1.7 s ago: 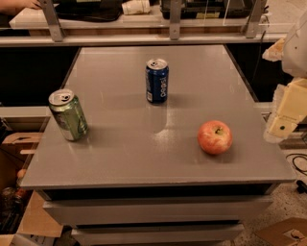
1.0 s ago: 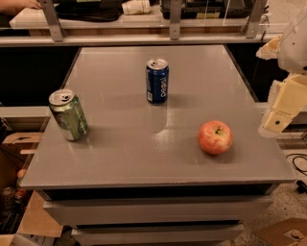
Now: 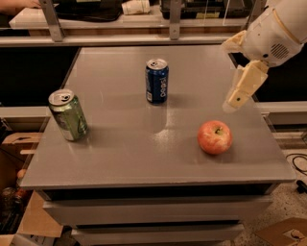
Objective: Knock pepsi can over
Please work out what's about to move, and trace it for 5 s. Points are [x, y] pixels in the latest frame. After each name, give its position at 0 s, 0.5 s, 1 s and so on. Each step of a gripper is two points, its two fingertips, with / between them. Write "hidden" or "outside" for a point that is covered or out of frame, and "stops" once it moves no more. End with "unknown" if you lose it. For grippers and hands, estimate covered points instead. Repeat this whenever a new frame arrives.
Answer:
robot gripper: [228, 108]/[223, 47] [216, 104]/[218, 47] [205, 102]/[210, 48] [195, 101]/[200, 49] [183, 102]/[187, 51] [175, 105]/[177, 55] [168, 107]/[168, 57] [160, 105]/[160, 61] [148, 97]/[153, 68] [148, 94]/[154, 68] [154, 93]/[158, 66]

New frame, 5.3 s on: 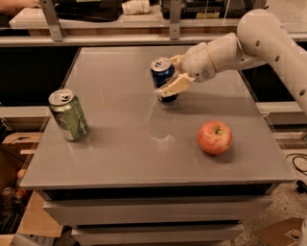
blue pepsi can: [165, 80] [167, 77] [168, 76] [167, 77] [167, 79] [166, 81] [166, 83] [165, 84] [164, 85] [163, 87] [162, 91]
robot gripper: [158, 93]/[162, 65] [163, 91]/[163, 63] [165, 92]/[162, 64] [166, 93]/[161, 66] [168, 96]/[162, 68] [169, 97]/[162, 70] [168, 98]/[162, 72] [168, 99]/[161, 73] [168, 99]/[161, 74] [170, 101]/[157, 72] [178, 107]/[148, 64]

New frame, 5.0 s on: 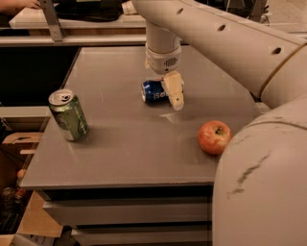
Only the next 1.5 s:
robot gripper: [178, 107]/[148, 64] [179, 106]/[150, 64] [183, 104]/[155, 62] [187, 101]/[161, 57]

